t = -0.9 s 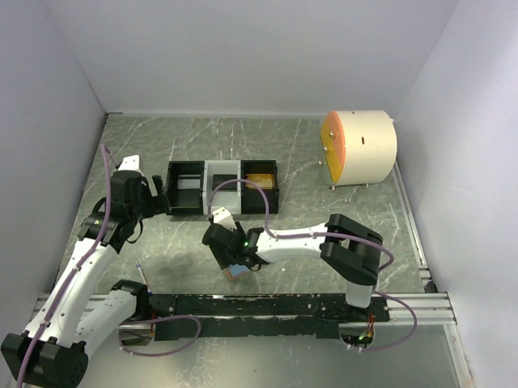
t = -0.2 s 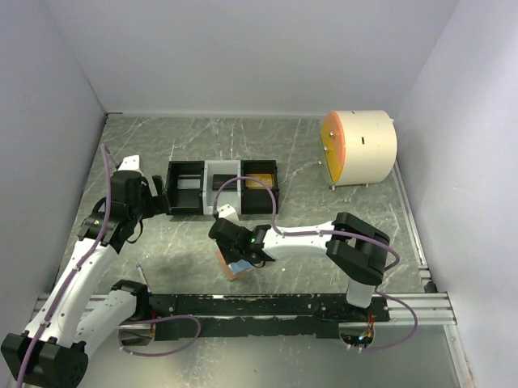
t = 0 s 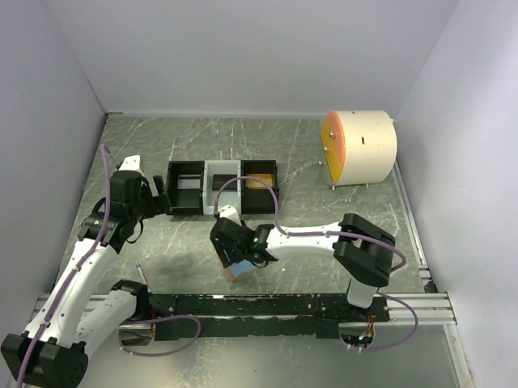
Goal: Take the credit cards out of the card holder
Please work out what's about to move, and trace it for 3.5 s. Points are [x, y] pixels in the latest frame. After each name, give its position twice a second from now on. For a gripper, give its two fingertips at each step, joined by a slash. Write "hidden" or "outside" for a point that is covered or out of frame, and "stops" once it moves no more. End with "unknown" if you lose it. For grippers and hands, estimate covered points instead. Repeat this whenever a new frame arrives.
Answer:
robot's left gripper: [140, 205]/[167, 199] [192, 223]/[211, 221] [228, 260]/[245, 260] [227, 267]/[241, 266] [227, 267]/[237, 266] [223, 265]/[238, 264] [208, 227]/[234, 225] [156, 204]/[185, 197]
robot's right gripper: [223, 257]/[239, 249] [246, 244]/[262, 238] [255, 248]/[268, 244] [258, 253]/[269, 250] [253, 258]/[255, 258] [259, 246]/[268, 244] [273, 211]/[300, 208] [312, 182]/[341, 186]

